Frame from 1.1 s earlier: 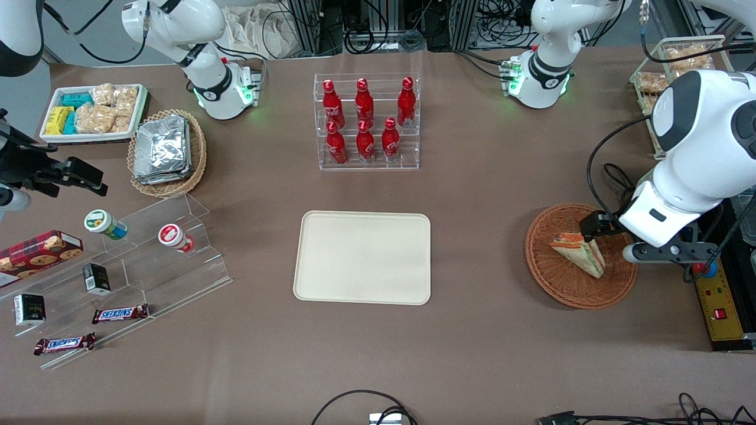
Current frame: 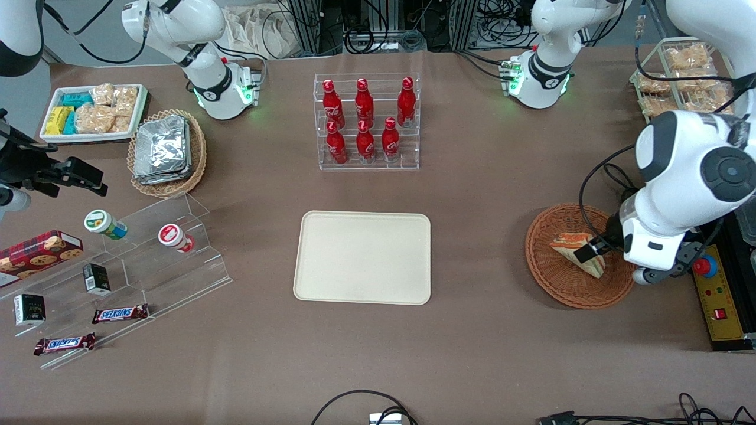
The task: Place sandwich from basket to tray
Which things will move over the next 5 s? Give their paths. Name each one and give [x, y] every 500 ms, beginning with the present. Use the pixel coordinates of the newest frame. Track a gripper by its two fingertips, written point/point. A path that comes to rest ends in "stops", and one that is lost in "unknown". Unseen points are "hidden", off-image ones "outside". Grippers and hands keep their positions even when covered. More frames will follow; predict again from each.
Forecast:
wrapped triangular sandwich: [579, 253] [579, 253] [579, 253] [582, 252] [589, 250] [596, 248] hidden hidden hidden hidden hidden
gripper: [580, 257]/[612, 239] [581, 262]/[604, 238] [579, 263]/[599, 239] [578, 259]/[596, 235] [573, 255]/[589, 235] [590, 245]/[599, 237] [580, 238]/[588, 234] [473, 231]/[481, 231] [419, 248]/[426, 249] [410, 249]/[416, 250] [404, 251]/[424, 253]

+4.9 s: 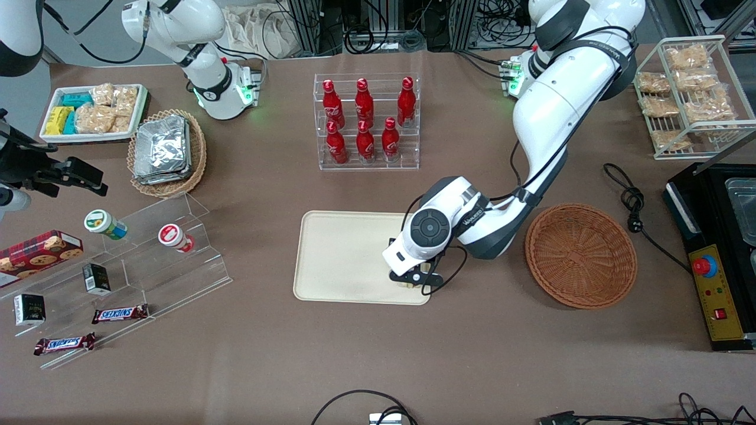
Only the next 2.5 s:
gripper: [406, 251]/[423, 253] [400, 252]/[434, 256] [452, 219]/[490, 223] [498, 209]/[536, 212] [506, 204]/[548, 206] [604, 202]/[651, 206]

